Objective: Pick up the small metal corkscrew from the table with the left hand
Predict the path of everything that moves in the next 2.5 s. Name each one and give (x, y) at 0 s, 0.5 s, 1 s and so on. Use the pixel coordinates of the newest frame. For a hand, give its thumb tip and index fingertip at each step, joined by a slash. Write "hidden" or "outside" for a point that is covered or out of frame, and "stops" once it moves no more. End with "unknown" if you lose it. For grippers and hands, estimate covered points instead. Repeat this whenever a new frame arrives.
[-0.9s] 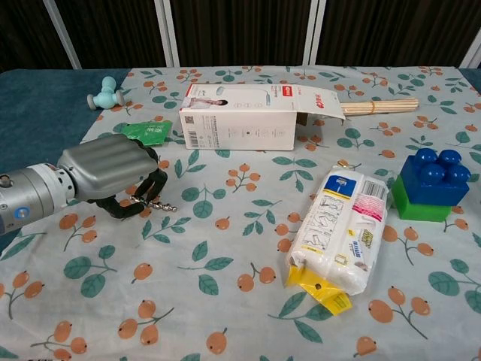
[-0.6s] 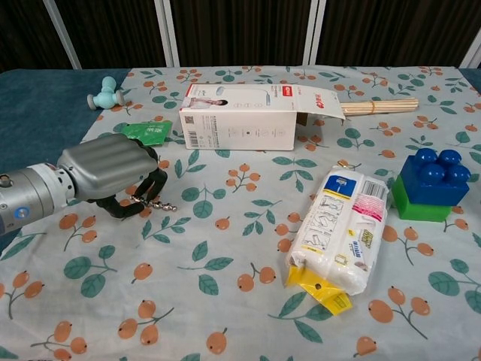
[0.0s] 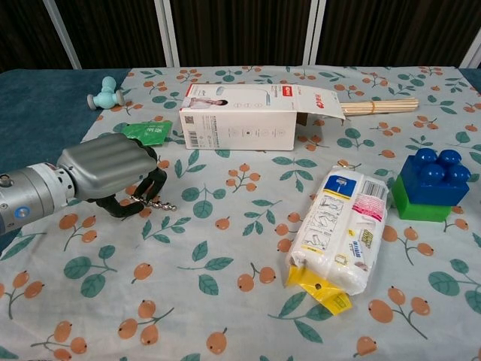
small metal corkscrew: (153, 203) (152, 201) (152, 195) (166, 161) (185, 119) (200, 87)
left robot hand: (141, 205)/(136, 196) (139, 203)/(134, 194) (141, 198)/(134, 189) (154, 166)/(147, 156) (172, 126)/(165, 116) (187, 95)/(179, 86)

